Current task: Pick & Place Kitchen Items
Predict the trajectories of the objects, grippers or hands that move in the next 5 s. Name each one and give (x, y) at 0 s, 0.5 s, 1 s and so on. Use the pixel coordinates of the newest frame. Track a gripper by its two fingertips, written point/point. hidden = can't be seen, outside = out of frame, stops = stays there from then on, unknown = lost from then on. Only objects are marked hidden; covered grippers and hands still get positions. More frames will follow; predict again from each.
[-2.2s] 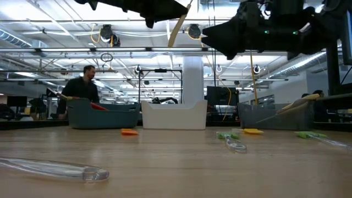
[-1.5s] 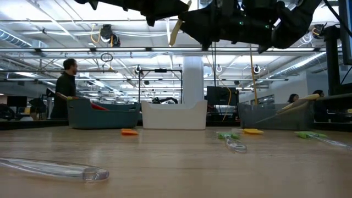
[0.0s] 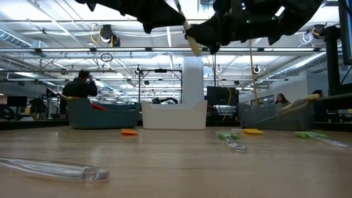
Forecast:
metal spatula with wooden handle: (186, 25) (207, 32) (234, 52) (262, 68) (303, 82) (301, 92) (298, 97) (296, 97) (294, 98) (283, 106) (283, 106)
robot's left gripper: (183, 21)/(184, 19) (178, 34)/(179, 33) (177, 36)/(178, 35) stops
robot's right gripper: (187, 33)/(187, 36) (213, 43)/(213, 44) (244, 60)/(245, 61) (273, 72)/(274, 72) (315, 81)/(316, 81) (315, 89)/(315, 89) (310, 95)/(311, 94) (307, 95)/(308, 95) stops

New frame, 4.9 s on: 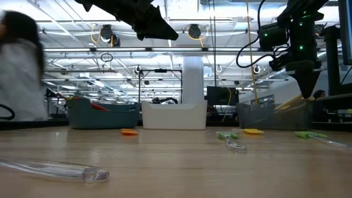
metal spatula with wooden handle: (283, 106) (282, 106) (278, 109) stops
red silicone brush with clear handle: (33, 168) (33, 168) (33, 168) (33, 168) (33, 168) (33, 168) (33, 163) (32, 154) (31, 153) (17, 178) (20, 175)
robot's left gripper: (177, 37)/(178, 36) (174, 41)/(175, 40) (159, 62)/(160, 60) (136, 78)/(136, 76) (95, 74)/(83, 65) (3, 122)/outside outside outside outside outside outside
robot's right gripper: (306, 95)/(308, 94) (304, 89)/(306, 88) (287, 76)/(289, 76) (253, 58)/(255, 60) (232, 50)/(231, 55) (228, 48)/(227, 54) (229, 50)/(228, 56) (229, 50)/(228, 56) (229, 50)/(228, 56) (230, 52)/(228, 57) (232, 56)/(230, 61)

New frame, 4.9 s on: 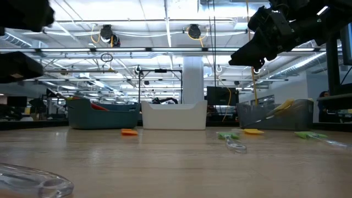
red silicone brush with clear handle: (17, 178) (33, 162) (45, 154) (85, 130) (153, 88) (174, 89) (180, 98) hidden hidden hidden hidden
robot's left gripper: outside outside outside outside (121, 81)/(121, 82) (154, 81)/(154, 82) (159, 103)/(159, 104) (159, 106)/(158, 110) (164, 96)/(164, 102) (166, 73)/(164, 75) (139, 108)/(124, 113)

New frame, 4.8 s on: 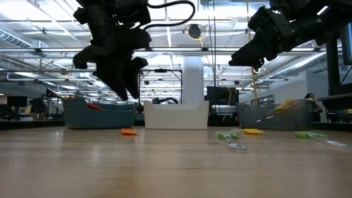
orange silicone brush with clear handle: (128, 131) (128, 131) (127, 131) (127, 131) (126, 131) (126, 129) (138, 130) (147, 130) stops
robot's left gripper: (140, 96)/(130, 98) (138, 125)/(116, 134) (134, 135)/(115, 139) (147, 131)/(131, 136) (144, 139)/(129, 143) (137, 141)/(132, 142) (164, 107)/(163, 108) (164, 102)/(162, 102) (165, 128)/(161, 133) (161, 130)/(160, 131) (162, 130)/(161, 130)
robot's right gripper: (232, 56)/(230, 62) (233, 57)/(230, 63) (233, 57)/(230, 63) (233, 57)/(230, 63) (233, 57)/(231, 64) (233, 58)/(231, 64) (233, 58)/(231, 64) (233, 59)/(231, 65) (232, 70)/(230, 75) (232, 76)/(229, 80) (232, 76)/(229, 80)

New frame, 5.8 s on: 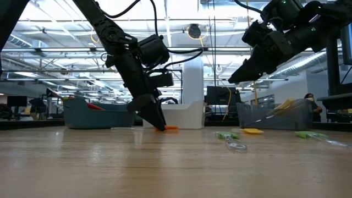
orange silicone brush with clear handle: (145, 128) (144, 125) (152, 101) hidden hidden hidden hidden hidden hidden hidden hidden
green silicone brush with clear handle: (232, 141) (232, 141) (232, 141) (232, 141) (232, 141) (232, 141) (232, 141) (231, 141) (230, 141) (230, 140) (210, 137)
robot's left gripper: (161, 129)/(159, 133) (160, 129)/(160, 129) (169, 102)/(169, 103) (186, 71)/(186, 71) (185, 97)/(185, 97) (181, 110)/(181, 111) (184, 94)/(186, 96) (176, 49)/(178, 48) (173, 40)/(173, 39) (170, 46)/(170, 44) (167, 50)/(167, 48)
robot's right gripper: (232, 75)/(230, 80) (234, 73)/(230, 78) (235, 74)/(231, 79) (234, 61)/(230, 67) (233, 58)/(229, 63) (232, 54)/(229, 60) (220, 35)/(217, 43) (228, 56)/(216, 61) (237, 122)/(223, 122) (235, 135)/(217, 129) (238, 141)/(225, 137)

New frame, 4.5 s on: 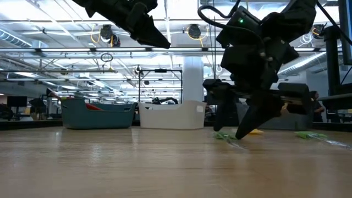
green silicone brush with clear handle: (230, 140) (210, 137) (190, 134) (175, 119) (167, 86) (163, 66) hidden hidden hidden hidden hidden
robot's left gripper: (170, 46)/(170, 44) (167, 50)/(167, 48) (166, 52)/(166, 50) (166, 52)/(166, 50) (166, 51)/(166, 49) (162, 35)/(165, 34) (159, 40)/(161, 39) (156, 44)/(159, 43) (155, 45)/(158, 45) stops
robot's right gripper: (235, 135)/(217, 129) (238, 141)/(225, 137) (220, 135)/(214, 133) (201, 125)/(200, 124) (187, 68)/(186, 68) (177, 85)/(177, 85) (189, 104)/(189, 103) (187, 104)/(188, 102) (179, 84)/(181, 81) (206, 79)/(207, 79) (233, 101)/(238, 104)

